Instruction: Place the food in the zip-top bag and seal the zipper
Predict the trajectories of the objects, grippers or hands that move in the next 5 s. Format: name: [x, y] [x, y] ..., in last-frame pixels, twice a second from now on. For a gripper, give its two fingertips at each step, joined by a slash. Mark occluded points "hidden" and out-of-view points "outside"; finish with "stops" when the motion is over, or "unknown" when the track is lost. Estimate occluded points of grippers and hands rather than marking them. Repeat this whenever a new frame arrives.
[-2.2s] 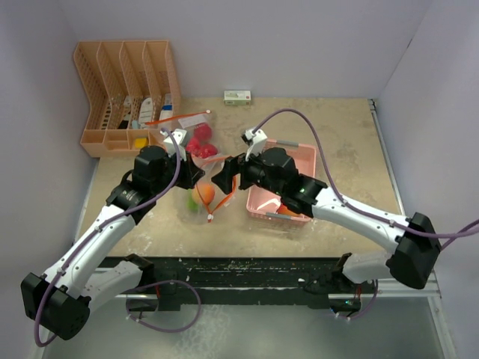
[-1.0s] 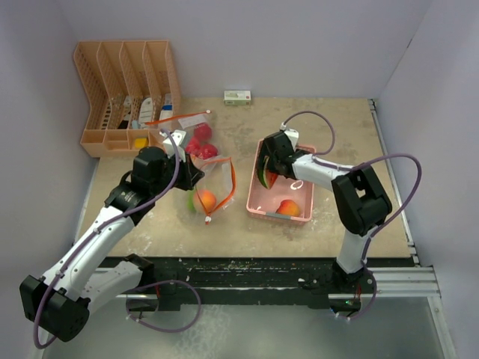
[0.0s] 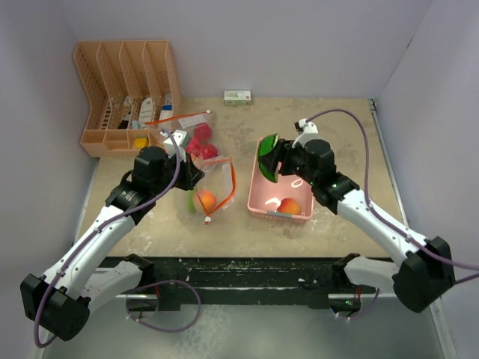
watermelon slice: [268, 158] [246, 168] [225, 178] [215, 184] [209, 188] [205, 191] [205, 191] [205, 191] [206, 192] [208, 194] [208, 196]
orange-red peach: [290, 208] [290, 208] [290, 208] [290, 208] [290, 208] [290, 208] [286, 204] [274, 184] [250, 184] [228, 193] [220, 198]
orange peach: [204, 200] [205, 199] [206, 198] [205, 201] [203, 206] [201, 209] [203, 209] [203, 209] [202, 209] stops
robot's right gripper: [260, 158]/[275, 157] [226, 197]/[231, 186] [214, 188]/[222, 182] [207, 171]/[225, 167] [245, 172]/[269, 171] [273, 196]/[298, 200] [270, 209]/[293, 211] [264, 188]/[282, 189] [212, 176]/[230, 166] [213, 176]/[233, 166] [225, 182]/[247, 174]

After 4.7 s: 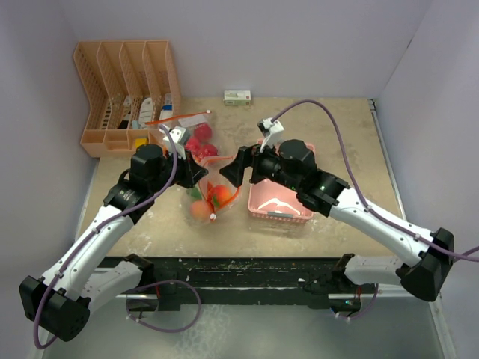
clear zip-top bag with orange zipper: [210, 191] [213, 192] [222, 190] [235, 170] [233, 163] [232, 162] [229, 161] [227, 165] [226, 184] [225, 196] [223, 203]
watermelon slice: [208, 195] [210, 196] [218, 195] [231, 175] [228, 169] [227, 168] [225, 168] [226, 174] [228, 192] [226, 200] [224, 207]
orange-red peach: [220, 197] [221, 197] [228, 191] [239, 162] [239, 156] [238, 155] [237, 155] [237, 162] [239, 184] [238, 191] [236, 199]
orange peach: [201, 210] [201, 211] [210, 209] [227, 194] [225, 187] [225, 188] [223, 187] [222, 189] [218, 200] [216, 210] [213, 218]
light green fruit: [195, 196] [197, 197] [206, 197] hidden hidden hidden hidden [220, 194] [217, 210] [213, 219] [209, 226]
robot's left gripper: [207, 170]/[207, 170] [209, 172]/[209, 172] [207, 169]/[216, 174] [202, 181]/[217, 198] [205, 180]/[220, 195] [204, 179]/[219, 191] [207, 173]/[220, 184] [216, 176]/[216, 176] [212, 181]/[212, 181] [218, 199]/[218, 199] [211, 195]/[211, 195]
robot's right gripper: [221, 170]/[242, 160] [223, 180]/[242, 173] [242, 161]/[242, 161] [249, 142]/[249, 142] [246, 134]/[246, 134] [243, 133]/[243, 133] [241, 134]/[241, 134] [241, 137]/[241, 137] [248, 145]/[266, 144] [228, 170]/[233, 156] [215, 177]/[213, 169]

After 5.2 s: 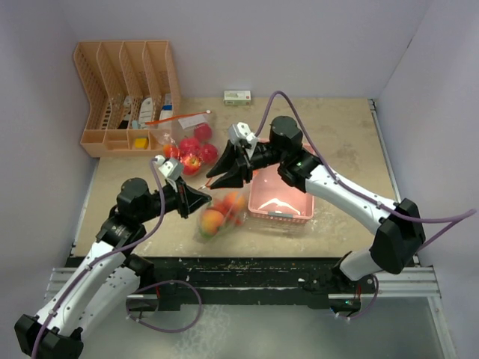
watermelon slice: [225, 212] [225, 212] [225, 212] [221, 215] [219, 215] [219, 215] [219, 215] [218, 219] [217, 220] stops
orange-red peach: [234, 203] [235, 203] [236, 203] [233, 208] [232, 209] [232, 209] [232, 209] [231, 214] [231, 216] [230, 219] [230, 221]
orange peach: [212, 221] [211, 221] [211, 221] [204, 222] [202, 222] [202, 222] [202, 222] [199, 223] [198, 221] stops
light green fruit: [208, 229] [208, 229] [208, 229] [203, 229] [202, 229] [202, 229] [202, 229] [200, 229] [198, 228] stops
robot's left gripper: [211, 196]/[211, 196] [210, 197]/[210, 197] [209, 197]/[209, 197] [207, 196]/[207, 196] [207, 196]/[207, 196] [207, 196]/[207, 196] [207, 196]/[207, 196] [205, 196]/[205, 196] [203, 194]/[203, 194] [207, 186]/[211, 190] [214, 186]/[214, 186]
robot's right gripper: [209, 187]/[206, 178] [199, 191]/[197, 183] [198, 188]/[198, 186] [202, 184]/[202, 182] [210, 188]/[207, 176] [206, 188]/[202, 175] [201, 184]/[201, 183] [204, 186]/[204, 184] [211, 184]/[210, 182] stops

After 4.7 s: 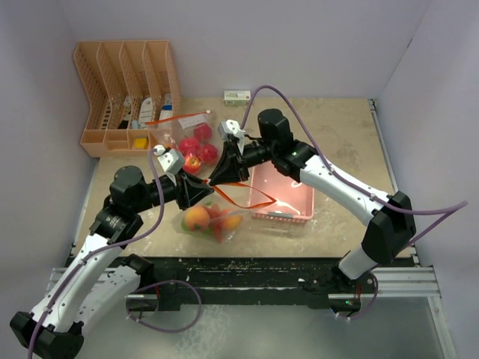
clear zip-top bag with orange zipper: [219, 211] [220, 212] [220, 213] [219, 212] [213, 211] [202, 208] [190, 201] [167, 196] [139, 199] [136, 203] [136, 203]
watermelon slice: [215, 221] [215, 222] [216, 224] [215, 224] [208, 223] [195, 221] [186, 215] [172, 209] [155, 206] stops
orange-red peach: [230, 220] [230, 222] [231, 223] [231, 223] [224, 221] [212, 219] [202, 208] [183, 199] [162, 195] [157, 194] [157, 194]
orange peach: [197, 218] [197, 218] [197, 219] [197, 220] [190, 220] [179, 218] [169, 214] [155, 214] [137, 218] hidden hidden
light green fruit: [196, 226] [196, 227] [197, 227] [197, 228] [188, 228] [175, 227] [168, 224] [161, 225] [153, 225] [147, 223] [147, 223]
robot's left gripper: [210, 183]/[214, 188] [215, 187]/[215, 187] [213, 188]/[213, 188] [211, 187]/[211, 187] [207, 189]/[207, 189] [191, 179]/[191, 179] [161, 169]/[161, 169] [160, 162]/[165, 163] [156, 156]/[184, 160] [164, 158]/[190, 164] [164, 159]/[191, 165]
robot's right gripper: [209, 182]/[209, 181] [210, 183]/[210, 182] [210, 187]/[207, 177] [207, 184]/[206, 182] [208, 186]/[208, 185] [223, 189]/[223, 188] [235, 184]/[235, 183] [239, 172]/[255, 157] [246, 156]/[268, 147] [251, 157]/[274, 150] [252, 158]/[275, 151]

